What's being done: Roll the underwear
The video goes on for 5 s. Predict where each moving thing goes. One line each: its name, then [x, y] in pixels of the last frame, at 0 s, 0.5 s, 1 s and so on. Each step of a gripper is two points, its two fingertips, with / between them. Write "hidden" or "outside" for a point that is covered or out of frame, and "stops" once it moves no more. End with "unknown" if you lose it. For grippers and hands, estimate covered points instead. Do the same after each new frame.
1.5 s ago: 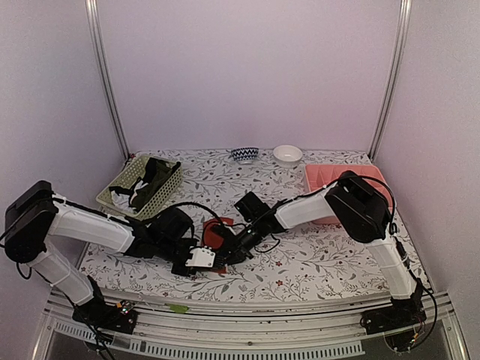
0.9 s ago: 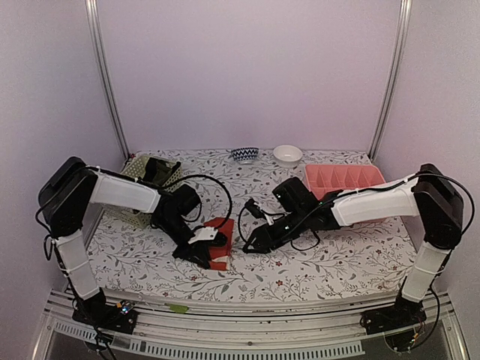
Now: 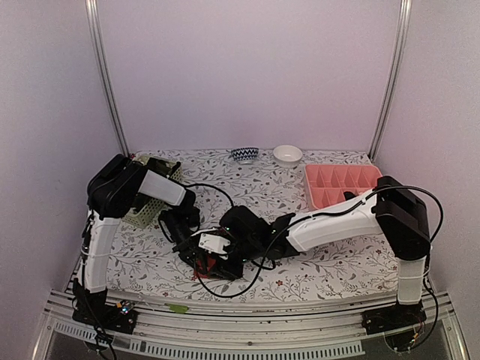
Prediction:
robot's left gripper: [206, 273]/[205, 274] [205, 274]/[204, 274] [210, 260]/[204, 264] [171, 166]/[173, 193] [161, 186]/[171, 216] [199, 255]/[197, 275] [210, 264]/[206, 281] [208, 269]/[207, 273] [205, 271]/[203, 274] stops
robot's right gripper: [208, 276]/[211, 258] [207, 279]/[209, 269] [209, 277]/[210, 275] [214, 271]/[214, 270] [217, 270]/[217, 270] [217, 270]/[218, 270] [217, 267]/[217, 268] [217, 265]/[219, 265] [247, 243]/[255, 241] [215, 268]/[222, 255] [215, 282]/[218, 269]

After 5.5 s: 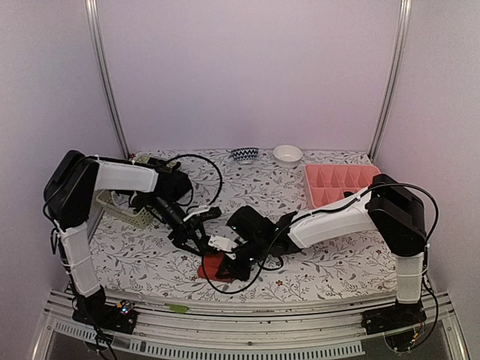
red underwear: [216, 266] [220, 261] [221, 262] [221, 262] [226, 267] [225, 271] [221, 274] [220, 275] [221, 275] [226, 274] [226, 274]
robot's left gripper: [207, 246]/[202, 255] [185, 245]/[181, 265] [209, 264]/[203, 284] [218, 265]/[216, 274] [217, 275]/[215, 279] [218, 276]/[216, 278] [216, 281]/[215, 281] [216, 281]/[214, 281] [210, 241]/[205, 248] [193, 236]/[187, 257] [221, 262]/[213, 282]
robot's right gripper: [218, 275]/[219, 273] [223, 270]/[224, 270] [224, 270]/[225, 271] [224, 270]/[225, 270] [248, 253]/[257, 252] [244, 270]/[253, 261] [218, 273]/[225, 260] [221, 281]/[221, 279] [225, 277]/[225, 277] [230, 273]/[231, 272] [231, 272]/[231, 272]

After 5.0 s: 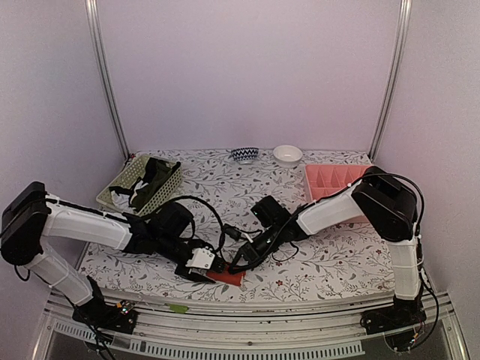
red underwear: [226, 274] [227, 274] [228, 273] [228, 273] [227, 273] [222, 276] [219, 278] [219, 279] [220, 280] [228, 251] [279, 193]
robot's left gripper: [222, 263]/[214, 282] [229, 264]/[222, 282] [227, 270]/[224, 276] [226, 272]/[223, 278] [224, 272]/[222, 276] [221, 277]/[219, 278] [219, 279]/[218, 279] [219, 279]/[218, 279] [218, 272]/[215, 272] [198, 186]/[198, 201] [180, 149]/[187, 167]
robot's right gripper: [231, 272]/[231, 272] [233, 271]/[233, 271] [233, 271]/[233, 270] [239, 256]/[246, 253] [265, 248]/[274, 242] [232, 274]/[241, 260] [221, 289]/[228, 272] [225, 292]/[228, 276] [225, 283]/[226, 280] [231, 259]/[233, 256] [277, 199]/[281, 198]

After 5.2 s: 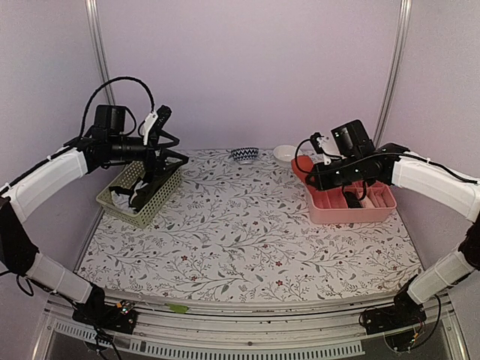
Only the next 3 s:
red underwear: [305, 169] [335, 197] [337, 202] stops
robot's left gripper: [178, 142]/[187, 160] [178, 141]/[188, 157] [177, 141]/[188, 157] [177, 143]/[188, 158] [176, 145]/[188, 161] [172, 140]/[186, 153] [154, 147]/[170, 154]
robot's right gripper: [306, 181]/[310, 180] [339, 204]/[343, 203] [342, 197]/[346, 196] [333, 206]/[337, 205] [327, 206]/[337, 206] [326, 180]/[343, 180] [328, 144]/[351, 151]

